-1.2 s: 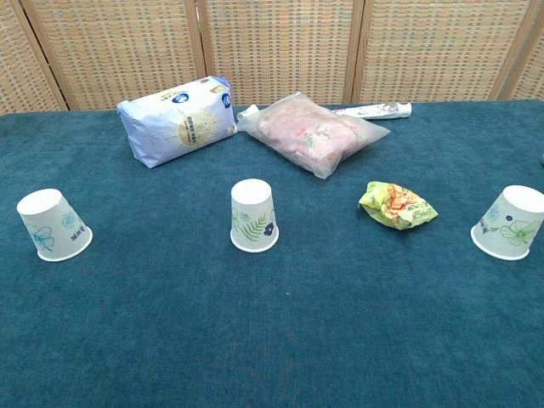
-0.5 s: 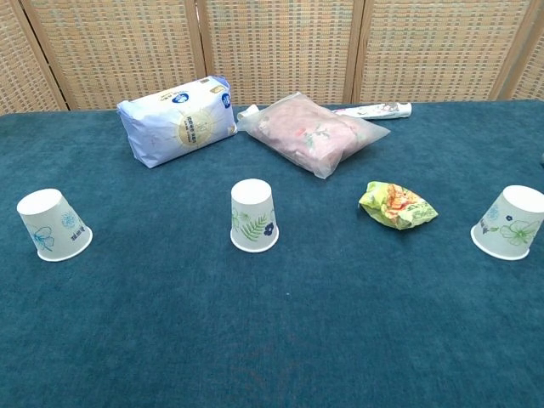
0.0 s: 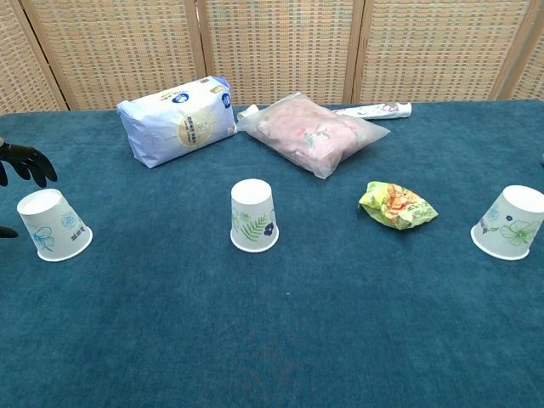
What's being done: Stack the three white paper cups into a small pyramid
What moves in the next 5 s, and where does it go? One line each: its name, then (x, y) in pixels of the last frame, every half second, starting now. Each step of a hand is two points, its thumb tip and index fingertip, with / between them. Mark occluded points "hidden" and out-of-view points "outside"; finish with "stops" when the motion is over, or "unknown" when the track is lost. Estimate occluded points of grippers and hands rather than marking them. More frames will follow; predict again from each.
white paper cup with blue flowers: (54, 225) (51, 224) (94, 190) (163, 200) (184, 214) (191, 214) stops
left robot hand: (17, 235)/(56, 179) (34, 233)/(53, 194) (77, 200)/(92, 158) (150, 207)/(164, 167) (168, 221)/(188, 177) (163, 220)/(202, 136) (71, 167)/(99, 65) outside outside outside outside
right robot hand: outside outside outside outside outside outside outside outside (506, 229)/(442, 145) (512, 235)/(458, 178) (503, 216)/(480, 188)

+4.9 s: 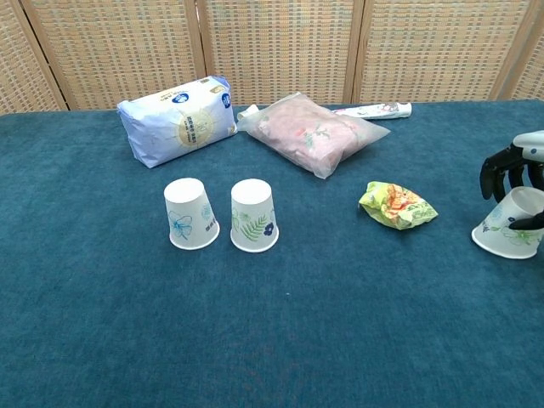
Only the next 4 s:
white paper cup with green flower: (514, 224) (478, 174) (331, 116) (232, 137) (216, 159) (216, 162) (208, 167) stops
right robot hand: (510, 226)/(487, 198) (477, 177)/(453, 145) (323, 120)/(299, 89) (215, 144)/(192, 115) (196, 168)/(176, 141) (196, 171)/(177, 145) (190, 176)/(169, 149) (192, 176)/(153, 135) (265, 110)/(209, 47)

